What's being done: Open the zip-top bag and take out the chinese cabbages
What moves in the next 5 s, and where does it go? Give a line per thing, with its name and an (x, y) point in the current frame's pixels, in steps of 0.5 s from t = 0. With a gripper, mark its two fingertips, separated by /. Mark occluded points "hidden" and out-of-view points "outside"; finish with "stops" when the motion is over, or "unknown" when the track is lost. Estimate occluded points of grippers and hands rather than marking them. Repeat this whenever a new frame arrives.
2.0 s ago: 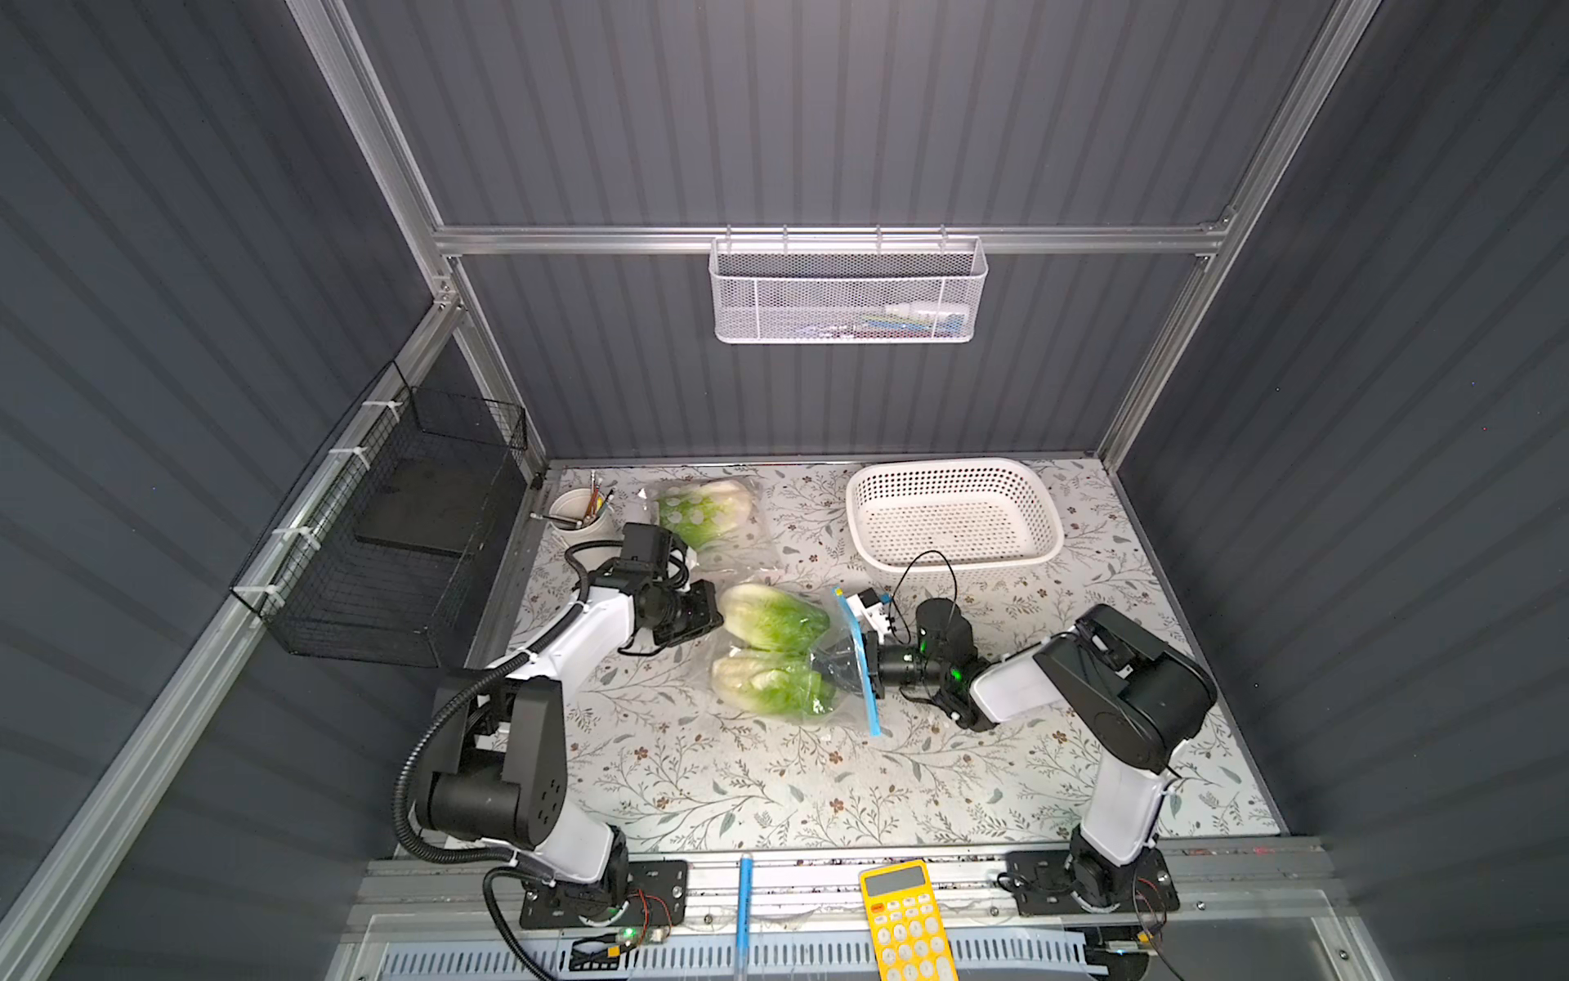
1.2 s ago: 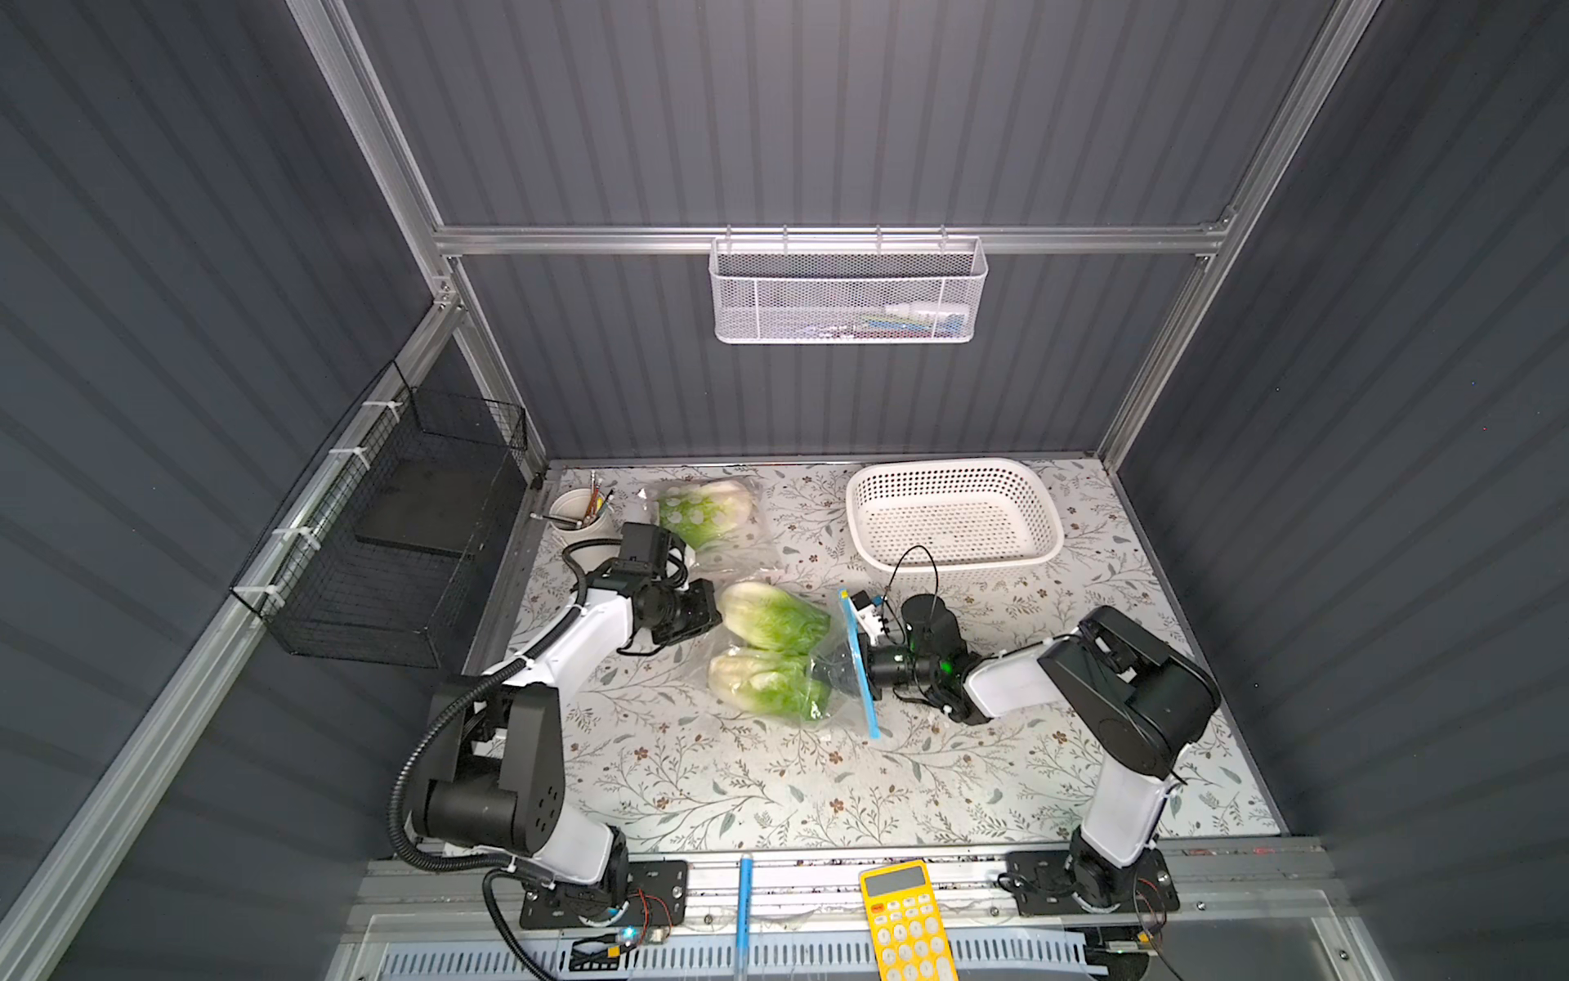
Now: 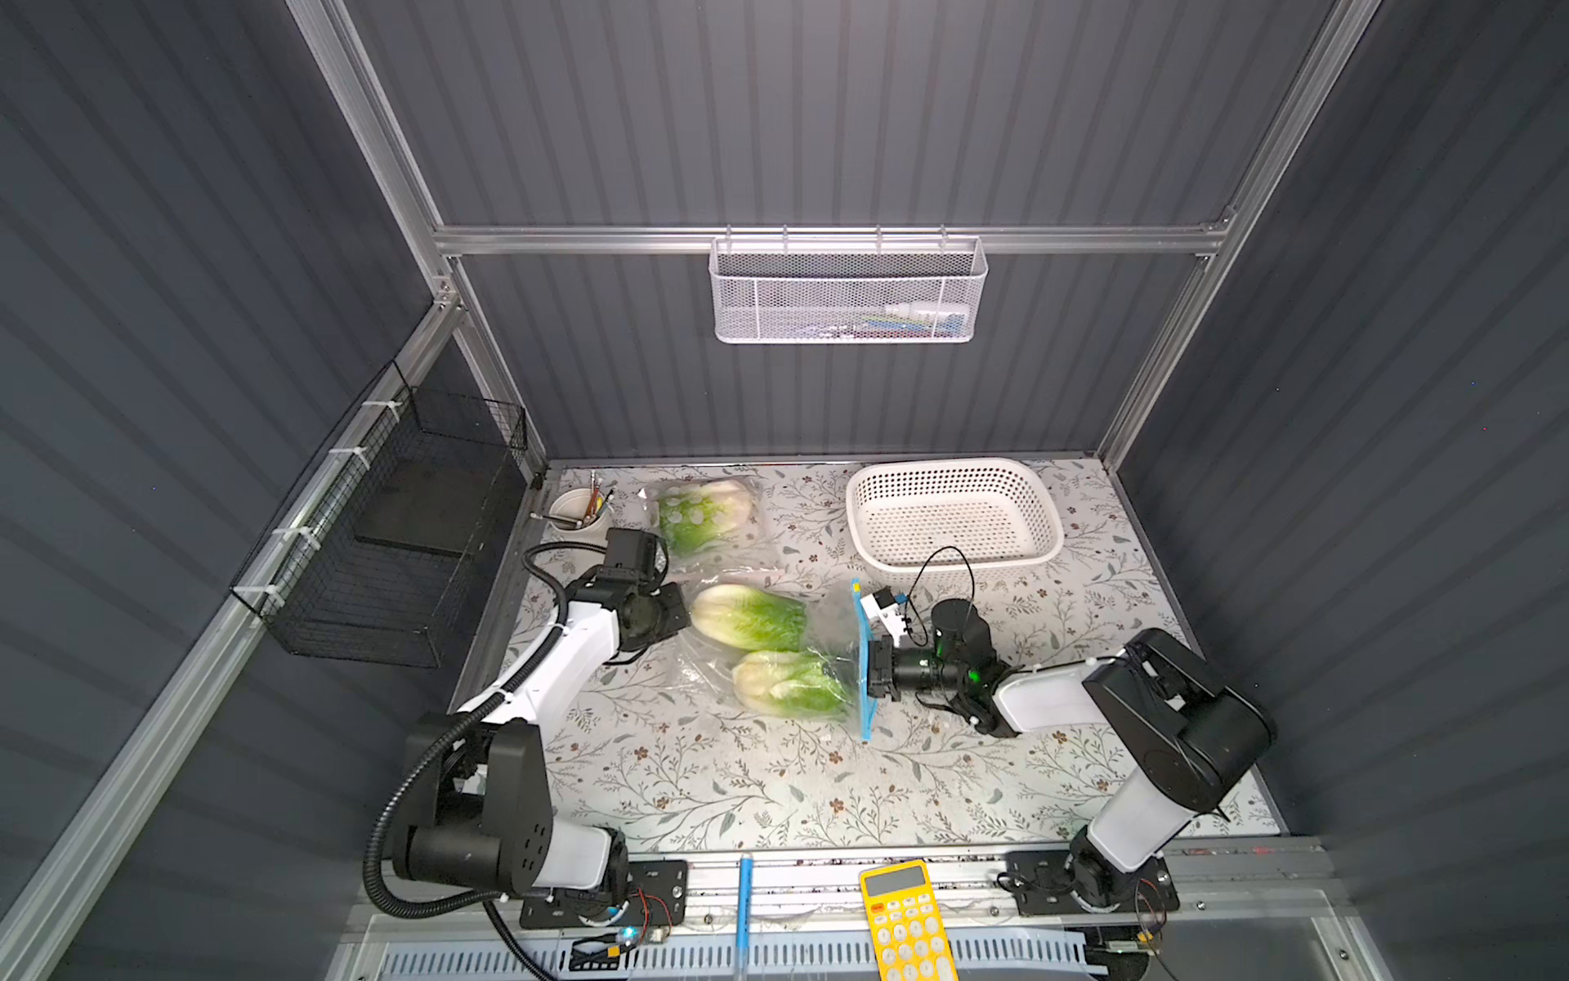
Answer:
chinese cabbage: (792, 684) (805, 681) (818, 676) (834, 670) (853, 665) (878, 670) (902, 672) (933, 669) (957, 653) (964, 605) (964, 549)
robot's right gripper: (825, 670)/(826, 670) (838, 667)/(838, 668) (848, 660)/(848, 660) (864, 663)/(864, 663) (878, 657)/(879, 657) (893, 654)/(893, 654) (917, 657)/(917, 657) (941, 658)/(942, 658) (965, 643)/(966, 643) (969, 591)/(970, 591) (969, 532)/(970, 532)

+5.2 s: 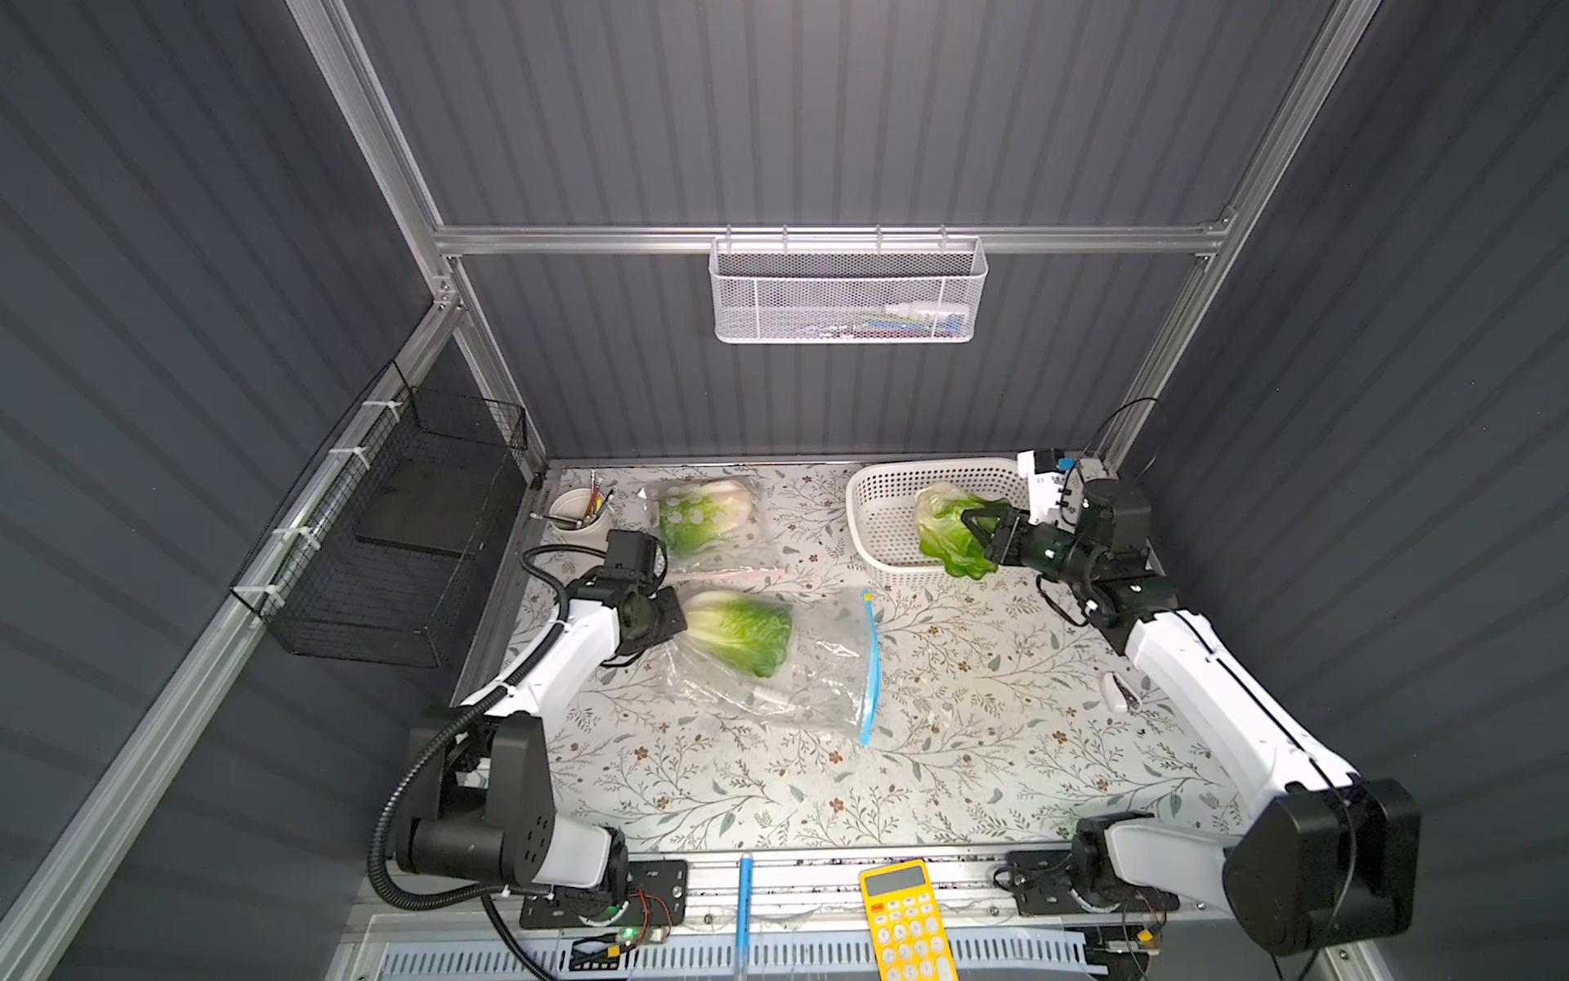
chinese cabbage: (964, 530) (932, 508) (922, 509) (921, 514) (914, 523) (906, 530) stops
robot's right gripper: (965, 516)/(965, 516) (940, 487)/(940, 487) (928, 482)/(928, 483) (927, 488)/(927, 488) (914, 496)/(919, 501) (902, 510)/(909, 517) (898, 515)/(899, 515) (893, 510)/(903, 520) (890, 506)/(900, 516) (883, 519)/(893, 529) (890, 529)/(900, 538)

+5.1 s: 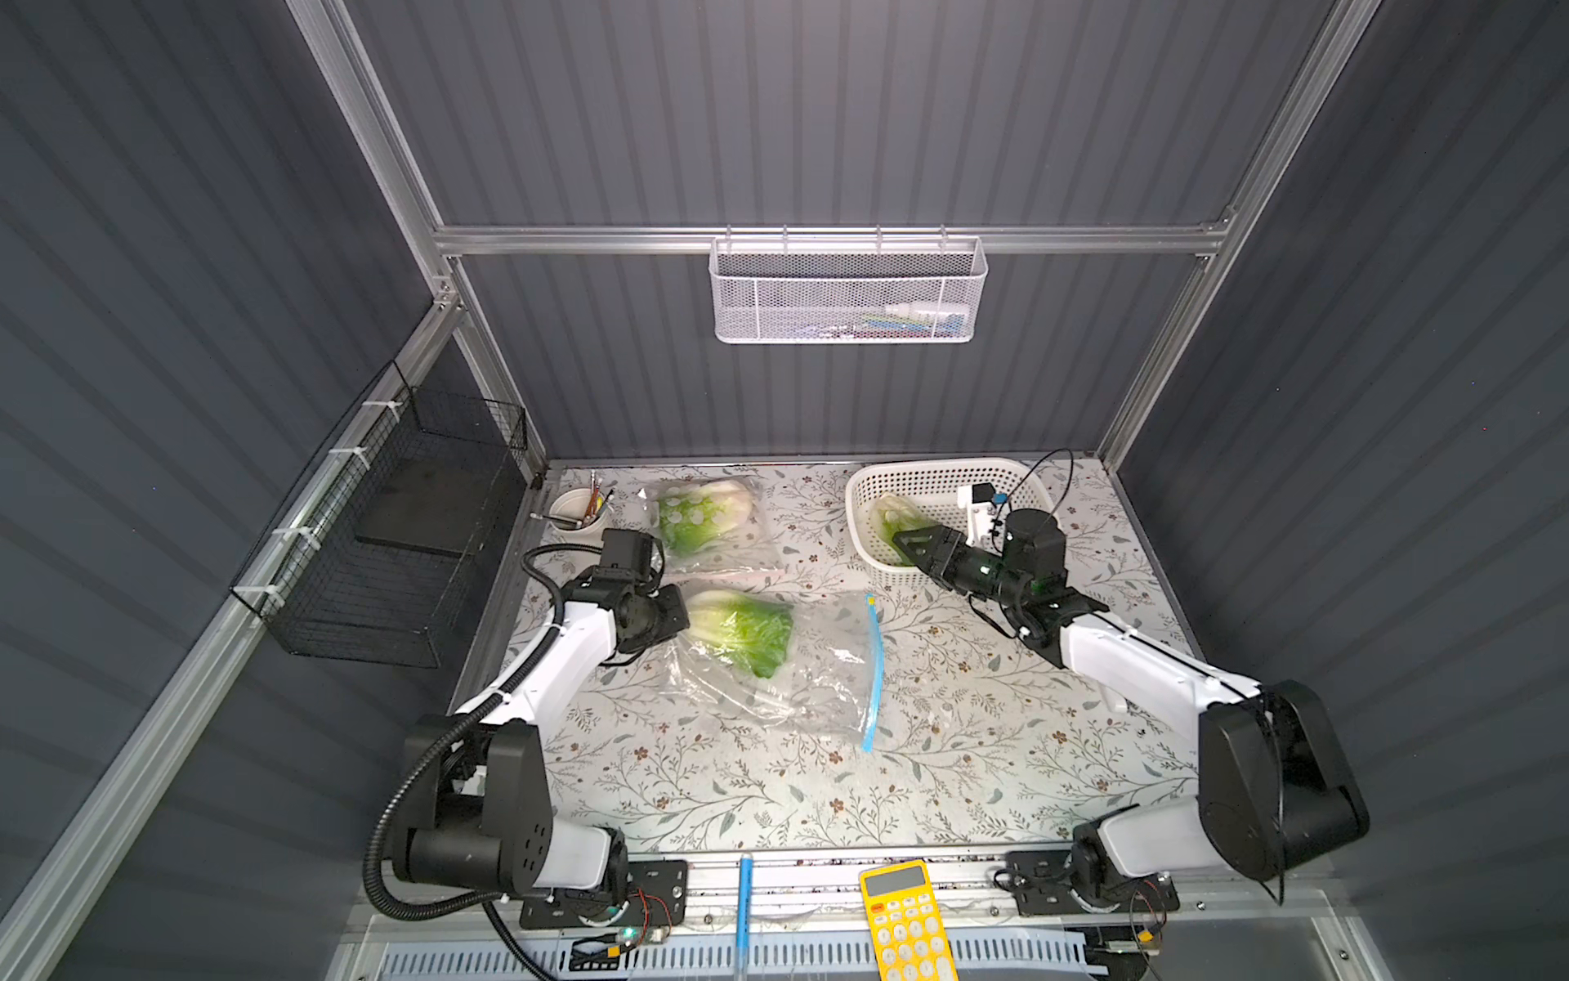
chinese cabbage: (740, 630) (740, 630) (740, 630) (740, 630) (744, 632) (749, 634) (753, 635) (759, 632) (766, 629) (774, 625) (782, 620)
robot's left gripper: (674, 625)/(675, 624) (675, 625)/(676, 624) (676, 625)/(677, 624) (674, 627)/(677, 626) (643, 633)/(688, 614) (669, 624)/(702, 601) (694, 615)/(704, 607) (701, 609)/(701, 609) (704, 583)/(705, 583) (716, 573)/(717, 573) (719, 563)/(720, 562)
robot's right gripper: (895, 538)/(907, 545) (896, 594)/(910, 601) (874, 637)/(886, 646) (868, 639)/(868, 640) (874, 654)/(875, 654) (880, 664)/(880, 664) stops

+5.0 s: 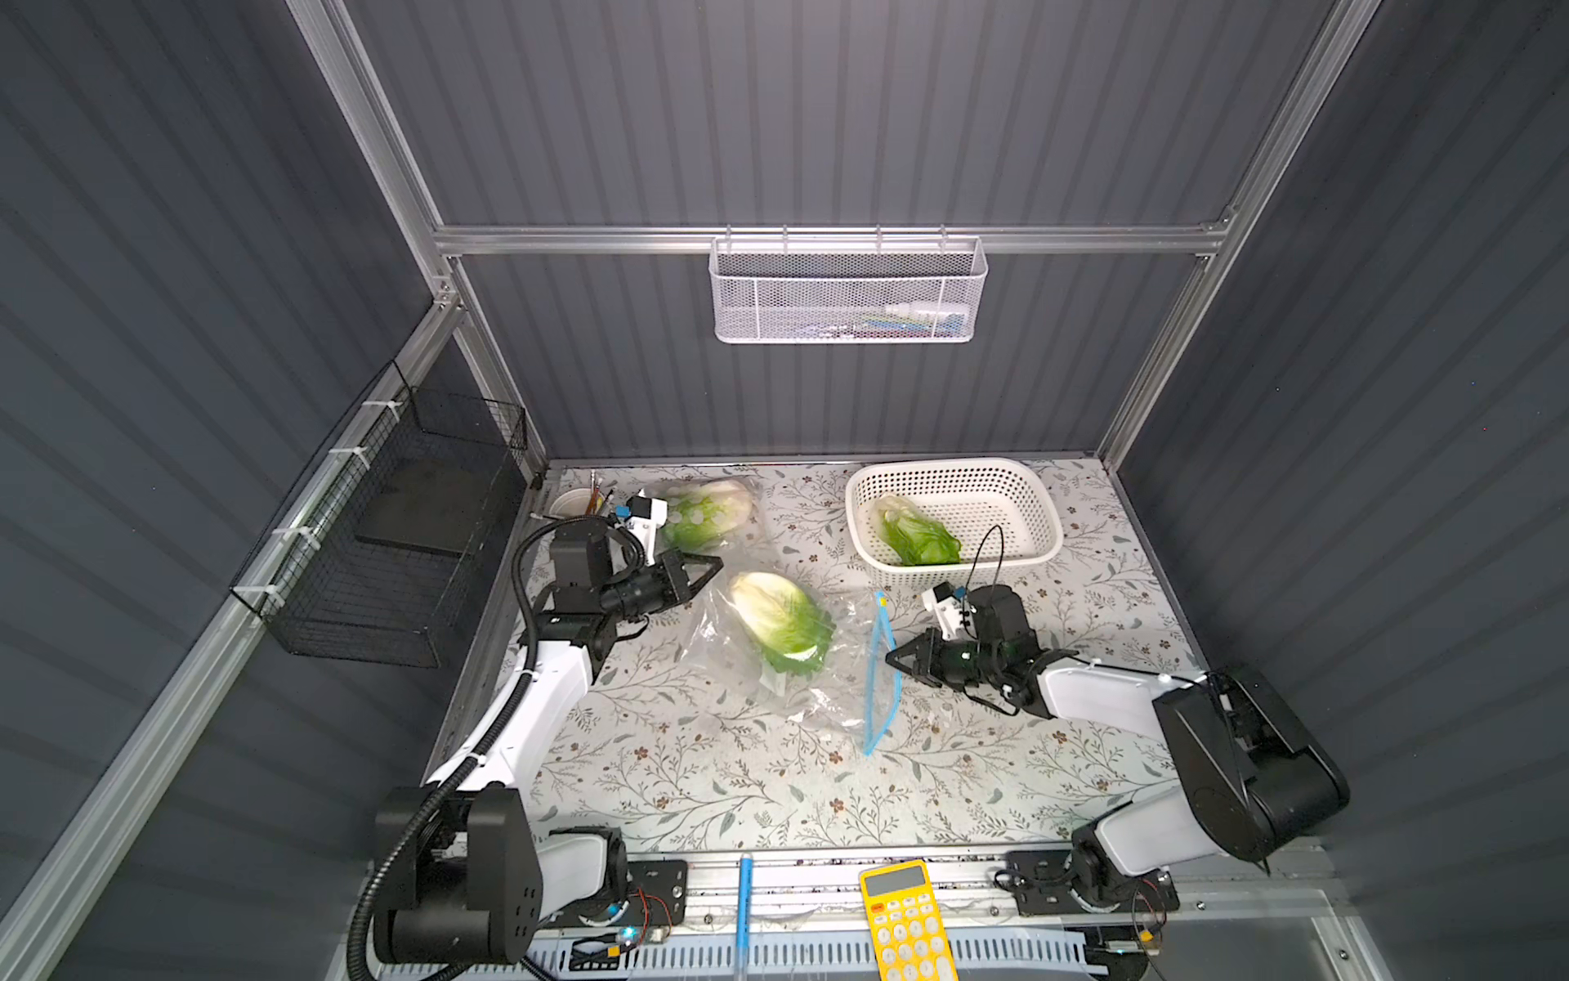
chinese cabbage: (782, 620) (790, 624) (798, 627) (802, 631) (803, 633) (806, 634) (807, 640) stops
robot's left gripper: (719, 563)/(720, 562) (717, 559)/(718, 559) (725, 555)/(726, 554) (717, 564)/(717, 564) (713, 557)/(714, 557) (718, 557)/(719, 557) (713, 569)/(714, 568) (703, 592)/(704, 591) stops
robot's right gripper: (888, 656)/(889, 656) (891, 653)/(891, 653) (893, 644)/(893, 644) (894, 645)/(894, 645) (901, 642)/(902, 642) (899, 644)/(900, 644) (905, 642)/(906, 642) (905, 641)/(908, 643) (918, 635)/(923, 638) (917, 660)/(918, 661) (887, 658)/(887, 658)

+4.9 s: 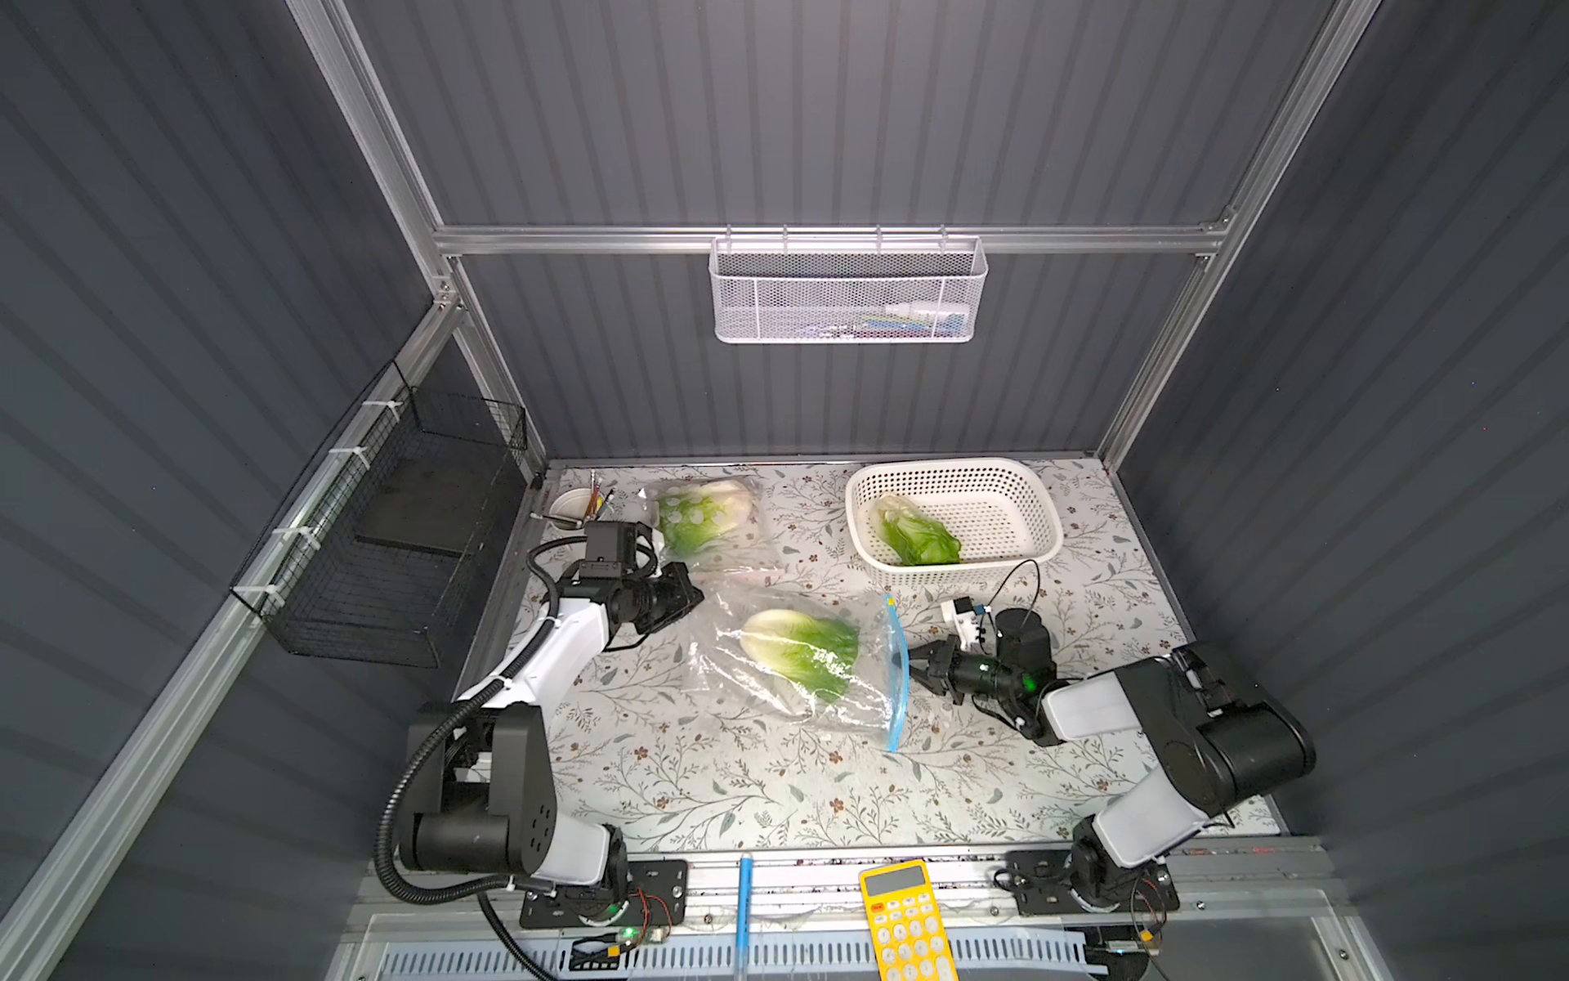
chinese cabbage: (802, 647) (799, 650) (798, 650) (797, 650) (797, 650) (797, 650) (797, 651) (801, 652) (812, 652) (826, 652) (850, 654)
robot's left gripper: (702, 597)/(703, 596) (702, 597)/(702, 596) (702, 597)/(703, 596) (702, 597)/(703, 596) (702, 597)/(703, 596) (703, 597)/(704, 596) (707, 596)/(707, 595) (708, 596)/(708, 596) (687, 602)/(688, 602) (672, 606)/(672, 605) (665, 608)/(666, 608)
robot's right gripper: (895, 658)/(895, 658) (872, 652)/(874, 658) (864, 641)/(866, 647) (859, 642)/(861, 648) (848, 639)/(852, 650) (841, 642)/(846, 653) (834, 637)/(838, 647) (835, 642)/(835, 643) (847, 641)/(847, 642) (864, 650)/(865, 651) (880, 644)/(881, 644)

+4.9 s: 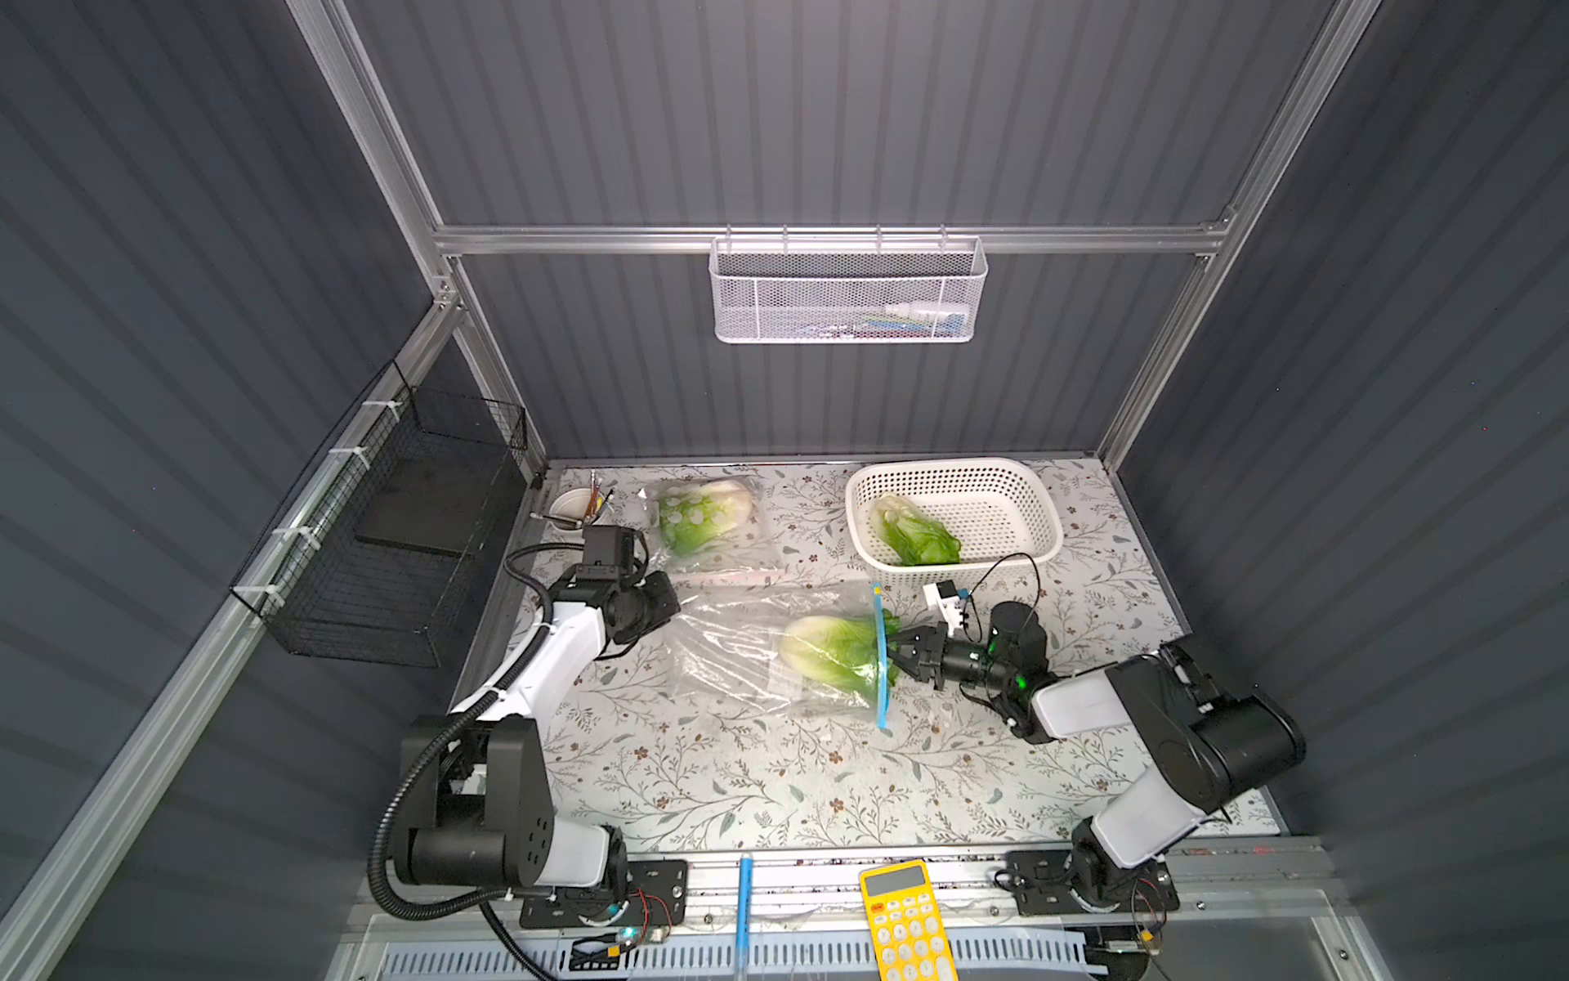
chinese cabbage: (841, 652) (885, 662) (927, 665) (958, 662) (988, 645) (1015, 568) (1028, 505) (1010, 489) (992, 496) (978, 512) (974, 525)
robot's left gripper: (666, 608)/(667, 608) (665, 608)/(666, 608) (667, 609)/(668, 608) (664, 617)/(682, 607) (653, 633)/(698, 609) (617, 567)/(674, 546) (601, 523)/(663, 511) (602, 530)/(665, 522) stops
robot's right gripper: (876, 645)/(876, 645) (904, 650)/(905, 650) (942, 655)/(942, 655) (977, 649)/(978, 649) (995, 645)/(996, 645) (1020, 565)/(1021, 565) (1034, 482)/(1034, 482) (1011, 464)/(1012, 465) (994, 470)/(995, 471) (973, 482)/(983, 491) (962, 499)/(982, 514)

